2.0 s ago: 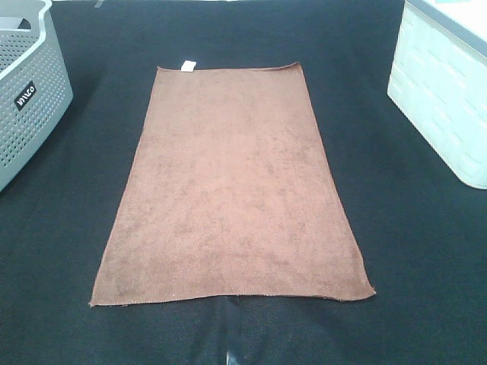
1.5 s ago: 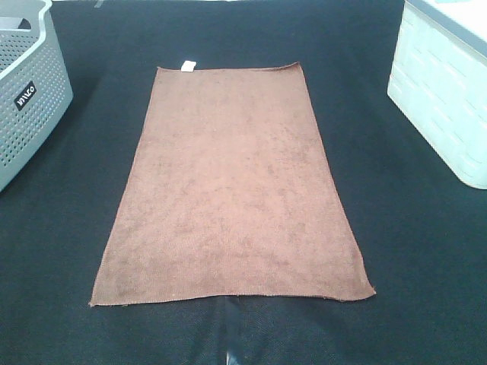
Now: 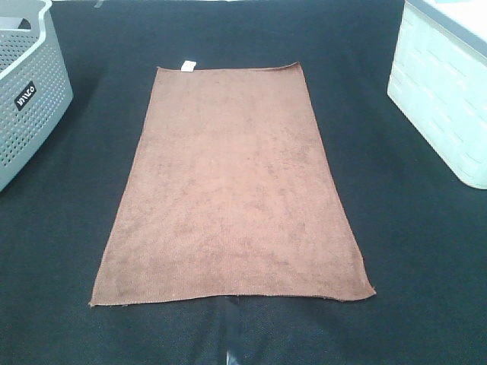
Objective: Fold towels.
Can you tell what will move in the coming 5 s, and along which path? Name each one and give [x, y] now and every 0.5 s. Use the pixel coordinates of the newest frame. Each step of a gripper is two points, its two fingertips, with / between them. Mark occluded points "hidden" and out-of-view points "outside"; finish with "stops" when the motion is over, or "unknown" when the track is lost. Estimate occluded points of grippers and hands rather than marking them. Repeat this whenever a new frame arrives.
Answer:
brown towel: [231, 195] [231, 195] [231, 195] [231, 195] [231, 195] [231, 195] [231, 195] [231, 195] [232, 195] [231, 201] [230, 225]
left gripper: outside outside outside outside outside [77, 221]/[34, 248] [108, 250]/[70, 275] [140, 263]/[100, 284] [140, 274]/[120, 283] [123, 290]/[117, 292] [99, 321]/[95, 325]
right gripper: outside outside outside outside outside [413, 211]/[464, 225] [370, 236]/[414, 256] [334, 255]/[373, 274] [333, 265]/[350, 273] [347, 277]/[353, 279] [368, 317]/[373, 320]

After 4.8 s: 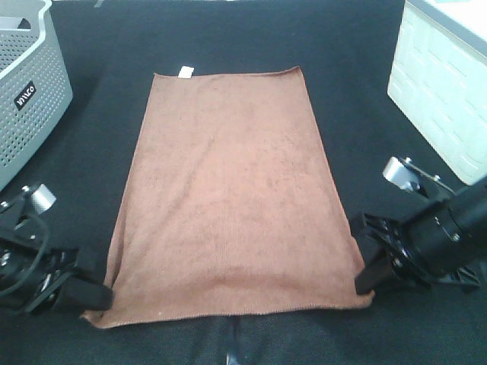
brown towel: [231, 207] [229, 235] [229, 193] [227, 168] [227, 147] [226, 130] stops
left gripper: [111, 299]/[107, 302] [92, 331]/[88, 335] [107, 249]/[103, 253] [129, 165]/[126, 169] [147, 97]/[144, 101] [154, 67]/[152, 71] [162, 87]/[159, 90] [167, 97]/[154, 103] [172, 107]/[149, 116] [172, 118]/[141, 130] [161, 131]/[126, 145]
right gripper: [357, 286]/[362, 288] [373, 325]/[378, 328] [354, 234]/[358, 238] [327, 155]/[331, 158] [307, 93]/[310, 96] [302, 70]/[306, 73] [306, 84]/[309, 87] [307, 96]/[323, 100] [308, 109]/[337, 112] [308, 120]/[348, 125] [309, 131]/[349, 137]

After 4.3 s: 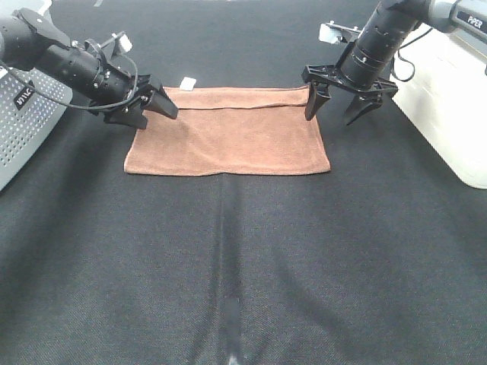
brown towel: [228, 132] [228, 132] [228, 132] [228, 136] [228, 141] [228, 146] [225, 147] [224, 138] [223, 129] stops
left gripper: [176, 114]/[145, 125] [164, 127]/[131, 140] [153, 139]/[117, 154] [145, 150]/[115, 163] [141, 158]/[122, 167] [136, 167]/[128, 170] [135, 163]/[130, 166] [140, 139]/[135, 141] [145, 114]/[141, 117] [160, 97]/[122, 109] [156, 113]/[122, 129]
right gripper: [308, 117]/[347, 121] [309, 127]/[349, 133] [310, 137]/[350, 144] [312, 149]/[345, 155] [316, 161]/[336, 164] [319, 173]/[327, 174] [316, 168]/[321, 169] [309, 147]/[314, 147] [302, 125]/[307, 126] [285, 116]/[322, 127] [286, 114]/[327, 124]

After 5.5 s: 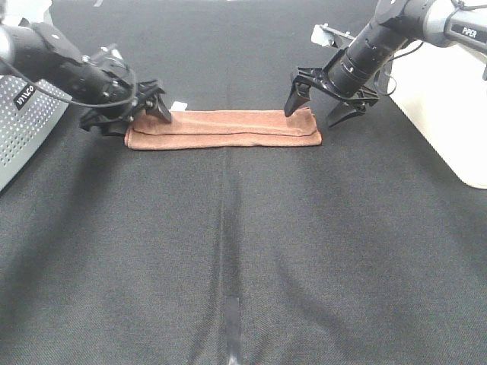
brown towel: [223, 128] [225, 128] [186, 118] [215, 119] [233, 123] [235, 124] [235, 124] [238, 123] stops
left gripper: [169, 119]/[131, 135] [156, 127]/[151, 129] [116, 89]/[111, 90] [195, 83]/[190, 86] [256, 88]/[228, 105] [252, 60]/[219, 86] [192, 13]/[163, 36] [187, 25]/[157, 43] [178, 22]/[147, 36] [163, 14]/[129, 23] outside
right gripper: [287, 114]/[329, 124] [288, 116]/[330, 126] [288, 112]/[333, 125] [295, 92]/[340, 103] [297, 81]/[344, 92] [276, 71]/[320, 88] [211, 50]/[244, 83] [223, 89]/[255, 113] [252, 92]/[289, 112] [272, 47]/[316, 65] [316, 8]/[372, 20]

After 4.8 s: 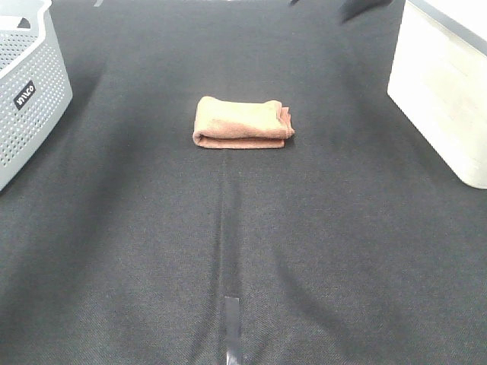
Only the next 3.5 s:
right gripper: [290, 4]/[341, 20] [355, 15]/[418, 21] outside outside outside outside outside outside

